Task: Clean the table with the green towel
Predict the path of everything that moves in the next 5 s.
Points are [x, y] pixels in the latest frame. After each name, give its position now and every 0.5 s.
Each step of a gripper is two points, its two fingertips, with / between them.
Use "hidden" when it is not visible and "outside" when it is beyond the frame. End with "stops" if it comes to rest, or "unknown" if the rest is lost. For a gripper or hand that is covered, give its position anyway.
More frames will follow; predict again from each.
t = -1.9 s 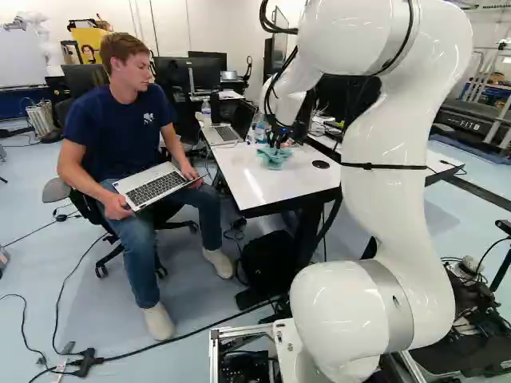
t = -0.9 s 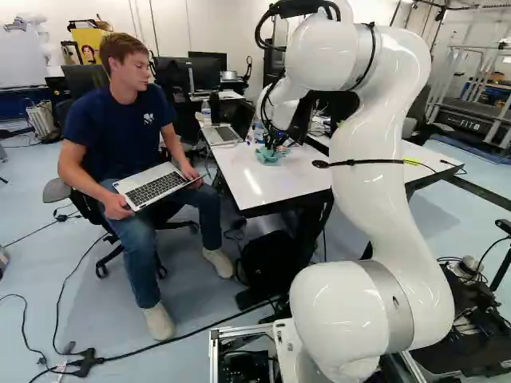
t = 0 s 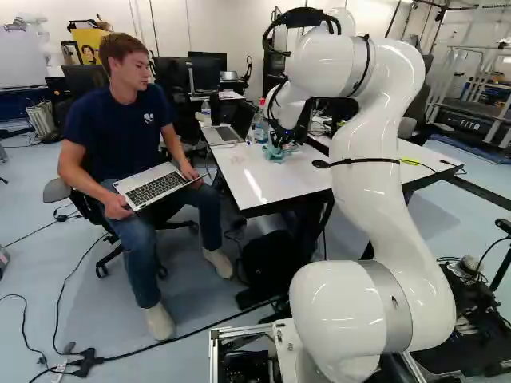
green towel: [276, 152] [271, 148] [267, 149] [270, 153] [273, 156] [272, 155] [268, 151] [266, 152] [267, 157] [269, 161] [272, 166]
robot's right gripper: [275, 151]/[278, 151] [271, 147]/[273, 147] [264, 149]/[266, 149] [263, 153]/[266, 153] [270, 156]/[273, 156] [273, 153]/[276, 153] [267, 149]/[269, 149] [264, 151]/[267, 151] [265, 155]/[268, 155] [267, 160]/[270, 160] [270, 160]/[273, 160]

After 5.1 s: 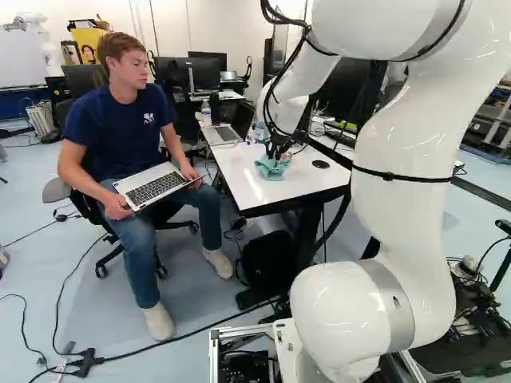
green towel: [273, 167] [273, 166] [273, 164] [264, 158] [255, 152] [249, 151] [244, 155] [243, 157] stops
robot's right gripper: [270, 161]/[273, 161] [270, 161]/[273, 161] [269, 154]/[272, 154] [263, 143]/[266, 143] [253, 141]/[256, 141] [243, 141]/[246, 141] [241, 148]/[244, 148] [241, 154]/[243, 154] stops

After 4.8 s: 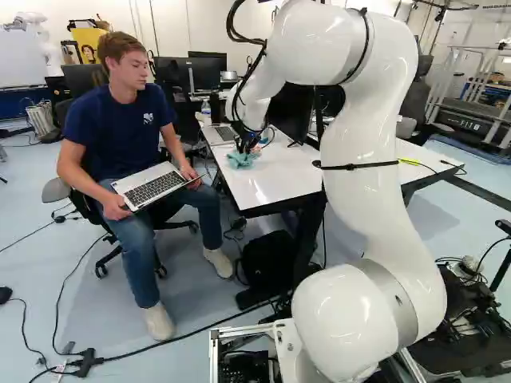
green towel: [242, 158] [236, 159] [233, 161] [241, 162] [249, 160] [247, 157] [239, 156] [235, 160] [235, 164] [243, 167] [249, 166]

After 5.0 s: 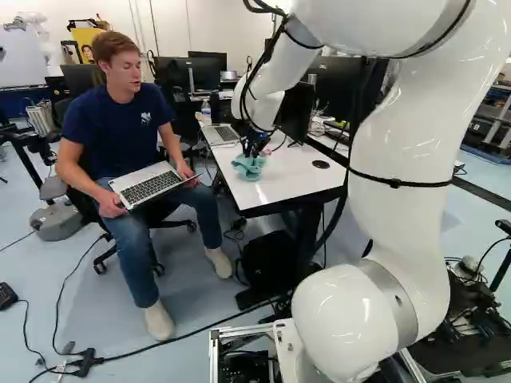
green towel: [249, 166] [251, 171] [256, 176] [257, 175] [254, 171] [247, 166] [245, 166] [243, 165] [241, 165] [240, 165] [236, 163]
robot's right gripper: [247, 159]/[250, 159] [248, 163]/[251, 162] [254, 167]/[258, 167] [257, 168]/[260, 168] [251, 163]/[254, 163] [243, 158]/[246, 157] [239, 159]/[242, 158] [239, 162]/[242, 162] [239, 163]/[242, 162] [237, 162]/[240, 162] [234, 160]/[237, 160]

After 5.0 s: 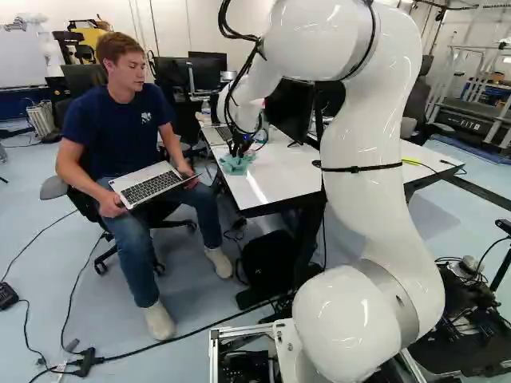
green towel: [236, 163] [246, 160] [243, 162] [239, 164] [238, 165] [244, 163] [250, 160] [252, 164] [251, 167] [250, 174] [251, 179]
robot's right gripper: [234, 160]/[237, 160] [244, 158]/[247, 158] [250, 161]/[253, 161] [242, 164]/[245, 164] [233, 161]/[236, 161] [239, 157]/[242, 157] [248, 158]/[251, 158] [248, 157]/[252, 157] [247, 159]/[250, 158] [246, 165]/[250, 164] [247, 169]/[251, 169]

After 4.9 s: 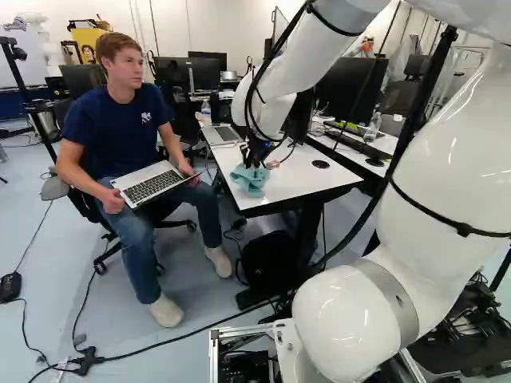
robot's right gripper: [247, 169]/[251, 169] [245, 170]/[253, 169] [235, 169]/[264, 165] [234, 169]/[266, 164] [234, 169]/[266, 164] [239, 168]/[271, 164] [246, 164]/[278, 162] [254, 160]/[284, 159] [261, 157]/[291, 157] stops

